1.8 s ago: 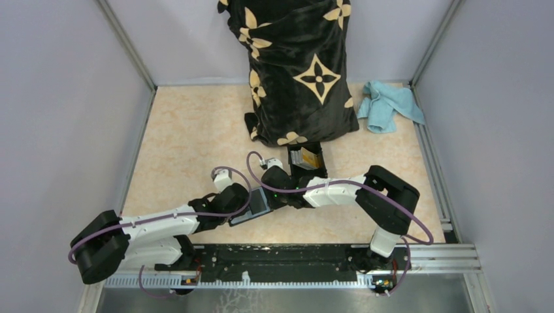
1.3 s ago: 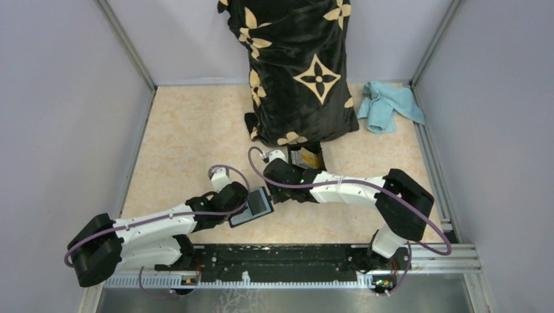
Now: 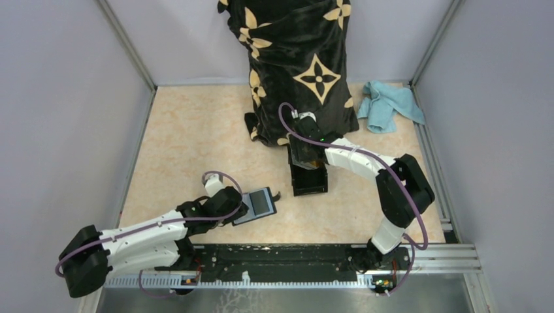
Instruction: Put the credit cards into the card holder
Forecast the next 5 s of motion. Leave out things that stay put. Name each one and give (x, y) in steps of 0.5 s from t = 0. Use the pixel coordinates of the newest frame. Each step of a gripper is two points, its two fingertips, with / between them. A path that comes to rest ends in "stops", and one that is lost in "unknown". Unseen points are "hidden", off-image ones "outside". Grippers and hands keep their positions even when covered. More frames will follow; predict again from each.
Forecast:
gold credit card with black stripe: (309, 158) (309, 158) (309, 158) hidden hidden (299, 183) (291, 199) (287, 204) (284, 203) (282, 202) (281, 199)
robot's left gripper: (237, 212)/(247, 207) (240, 203)/(249, 198) (235, 201)/(245, 194) (229, 205)/(240, 197) (237, 185)/(252, 178) (268, 177)/(281, 186) (282, 187)/(290, 201) (283, 191)/(285, 198) (284, 198)/(284, 202) (283, 200)/(283, 200) (276, 193)/(276, 193)
robot's right gripper: (298, 158)/(312, 155) (299, 157)/(307, 155) (300, 153)/(305, 153) (310, 155)/(311, 155) (314, 154)/(314, 154) (304, 180)/(304, 180) (296, 196)/(296, 196) (295, 196)/(295, 196) (290, 197)/(290, 197) (289, 194)/(291, 193) (291, 189)/(298, 186)

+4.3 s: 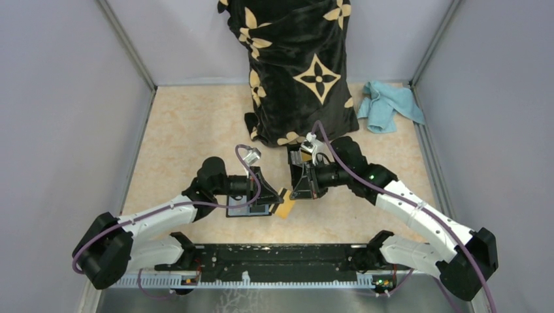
gold credit card with black stripe: (282, 203) (281, 200) (280, 196) (279, 193) (277, 191) (275, 190) (273, 190) (274, 193) stops
robot's left gripper: (283, 200)/(283, 200) (278, 194)/(278, 194) (277, 190)/(277, 190) (277, 189)/(277, 189) (276, 187)/(276, 187) (271, 188)/(272, 187) (248, 179)/(252, 176) (232, 199)/(237, 194) stops
robot's right gripper: (290, 195)/(291, 195) (289, 188)/(296, 184) (290, 191)/(297, 189) (282, 189)/(289, 186) (281, 189)/(282, 189) (278, 189)/(278, 189) (276, 186)/(276, 186) (275, 191)/(275, 191) (275, 194)/(275, 194) stops

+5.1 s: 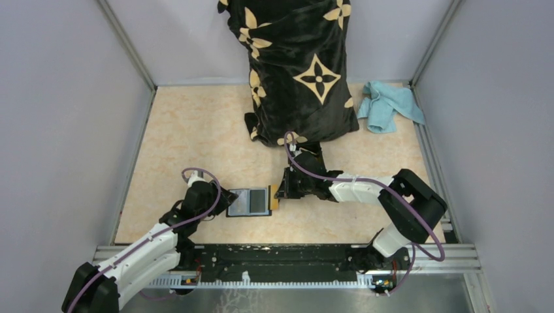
gold credit card with black stripe: (274, 197) (273, 198) (271, 199) (270, 198) (265, 197) (256, 198) (255, 202) (253, 203) (250, 204) (250, 195) (255, 195)
robot's right gripper: (275, 196)/(275, 196) (274, 196)/(274, 196) (272, 198)/(273, 198) (275, 200)/(275, 200) (267, 197)/(267, 197) (258, 197)/(258, 197) (254, 199)/(254, 199) (251, 200)/(251, 200) (252, 203)/(252, 203) (252, 194)/(253, 194) (257, 193)/(257, 193)

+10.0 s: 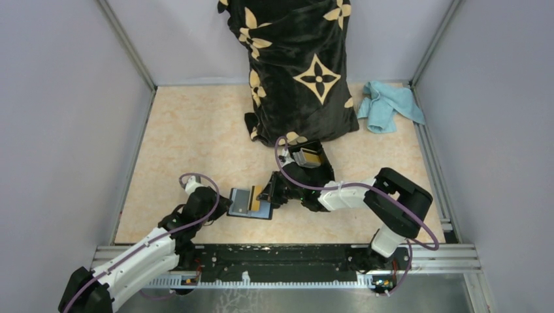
gold credit card with black stripe: (256, 198) (256, 198) (256, 200) (255, 203) (253, 203) (251, 204) (249, 204) stops
robot's right gripper: (257, 197)/(258, 197) (258, 197)/(258, 197) (258, 200)/(258, 200) (258, 202)/(258, 203) (258, 204)/(258, 204) (256, 204)/(256, 204) (251, 203)/(253, 204) (243, 203)/(253, 204) (241, 203)/(252, 204) stops

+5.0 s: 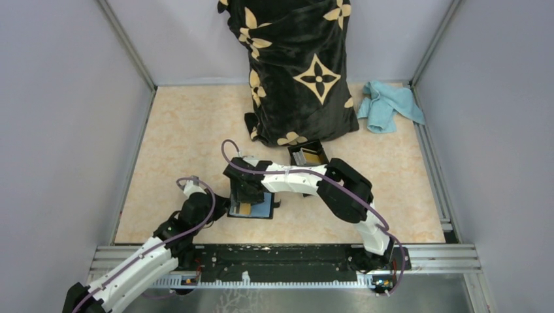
robot's left gripper: (231, 201)/(232, 200) (228, 202)/(229, 201) (218, 206)/(220, 205) (218, 205)/(219, 204) (217, 205)/(218, 204) (214, 205)/(216, 203) (215, 197)/(217, 196) (231, 189)/(233, 187) (237, 186)/(239, 185) (238, 187)/(240, 186) (241, 198)/(243, 197)
robot's right gripper: (236, 205)/(251, 204) (234, 205)/(251, 203) (233, 206)/(251, 203) (236, 205)/(248, 203) (235, 205)/(248, 203) (232, 204)/(250, 200) (232, 188)/(251, 182) (287, 159)/(303, 156) (300, 153)/(314, 152) (302, 152)/(315, 153) (300, 154)/(309, 155)

